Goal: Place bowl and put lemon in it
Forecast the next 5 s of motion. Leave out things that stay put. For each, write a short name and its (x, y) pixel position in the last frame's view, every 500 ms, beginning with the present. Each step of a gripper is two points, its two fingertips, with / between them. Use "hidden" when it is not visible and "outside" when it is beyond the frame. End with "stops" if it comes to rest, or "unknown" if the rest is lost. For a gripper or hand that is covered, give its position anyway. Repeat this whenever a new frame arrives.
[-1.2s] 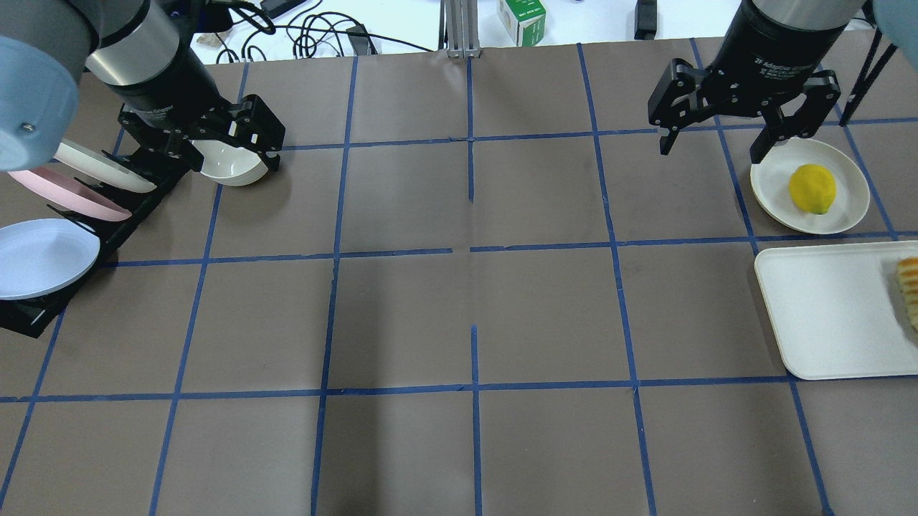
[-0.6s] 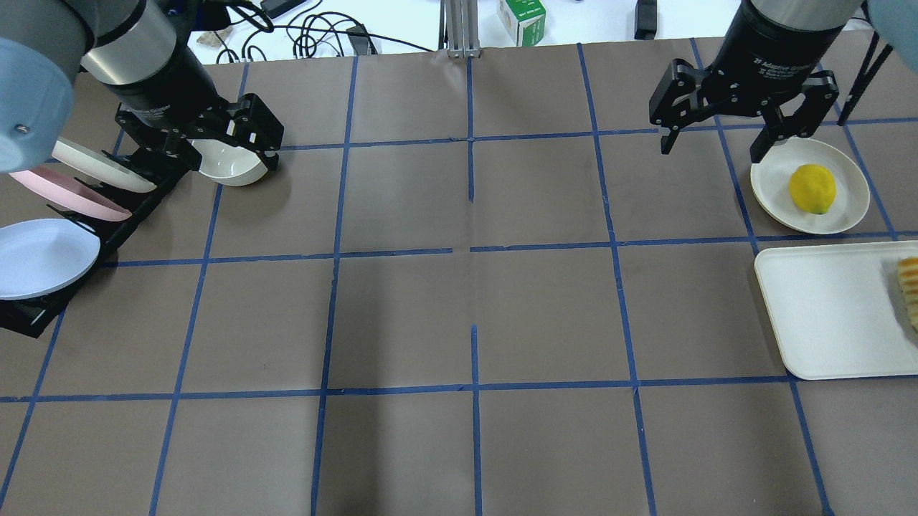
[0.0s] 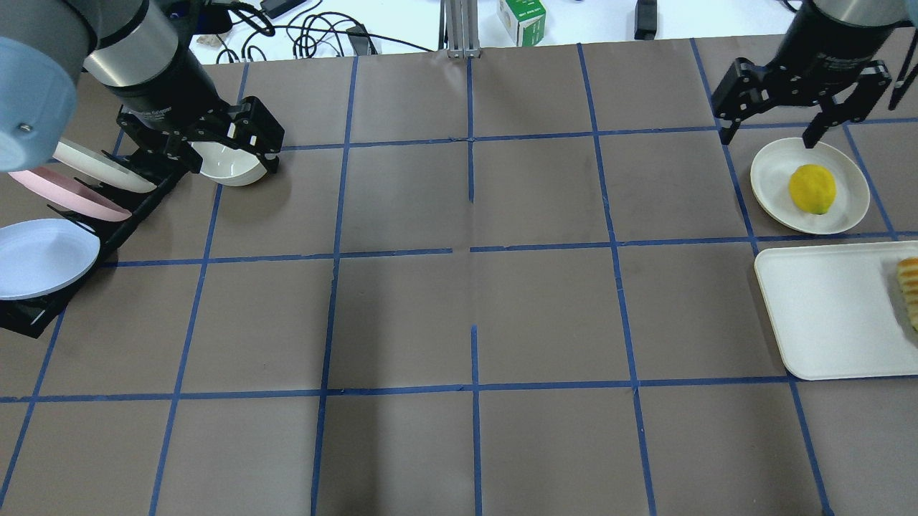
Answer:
white bowl: (232, 149) (232, 149) (232, 149) (232, 149) (232, 149) (233, 149) (237, 147) (253, 138) (316, 131) (440, 164) (477, 220)
yellow lemon: (812, 188) (812, 188) (812, 188) (812, 188) (812, 188) (811, 188) (818, 187) (822, 174) (786, 154) (701, 153) (652, 158)
robot's left gripper: (205, 167)/(274, 167) (215, 147)/(275, 144) (183, 125)/(233, 124) (169, 135)/(214, 138) (180, 148)/(222, 149) (197, 156)/(232, 154) (216, 158)/(217, 158) (211, 150)/(211, 150) (283, 138)/(283, 138) (410, 181)/(410, 181) (439, 232)/(439, 232)
robot's right gripper: (725, 141)/(802, 144) (781, 133)/(850, 134) (788, 138)/(849, 136) (795, 165)/(849, 160) (788, 173)/(839, 168) (784, 180)/(832, 176) (793, 183)/(824, 180) (801, 171)/(835, 169) (767, 143)/(807, 143) (670, 144)/(712, 146) (629, 148)/(670, 151)

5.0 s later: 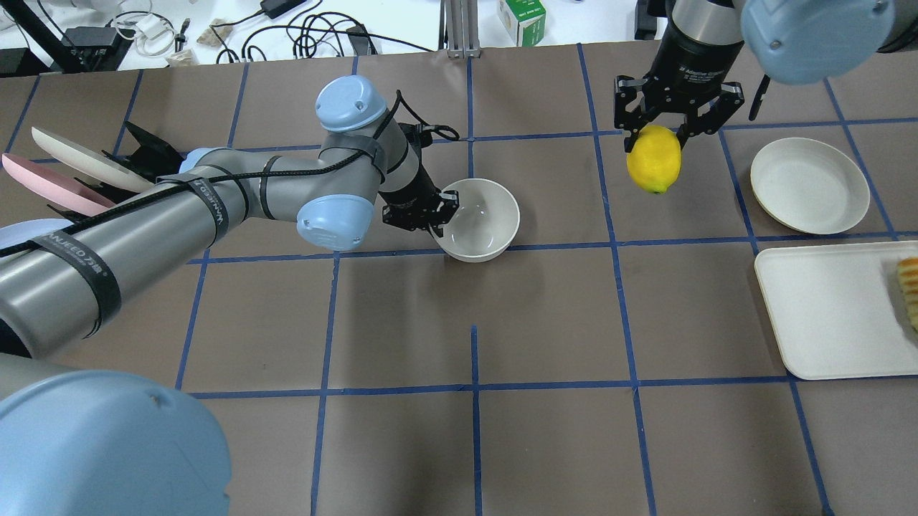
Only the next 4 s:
yellow lemon: (654, 158) (575, 164) (515, 186) (497, 202) (488, 216) (479, 229) stops
robot's left gripper: (439, 231)/(439, 231) (437, 230)/(448, 228) (338, 178)/(390, 173) (270, 150)/(335, 153) (233, 147)/(300, 151) (220, 147)/(288, 151) (213, 150)/(282, 155) stops
robot's right gripper: (630, 148)/(672, 151) (554, 153)/(591, 157) (503, 174)/(537, 177) (470, 202)/(502, 204) (467, 220)/(498, 222) (460, 210)/(505, 212) (491, 181)/(548, 184) (606, 149)/(676, 161) (639, 164)/(717, 169)

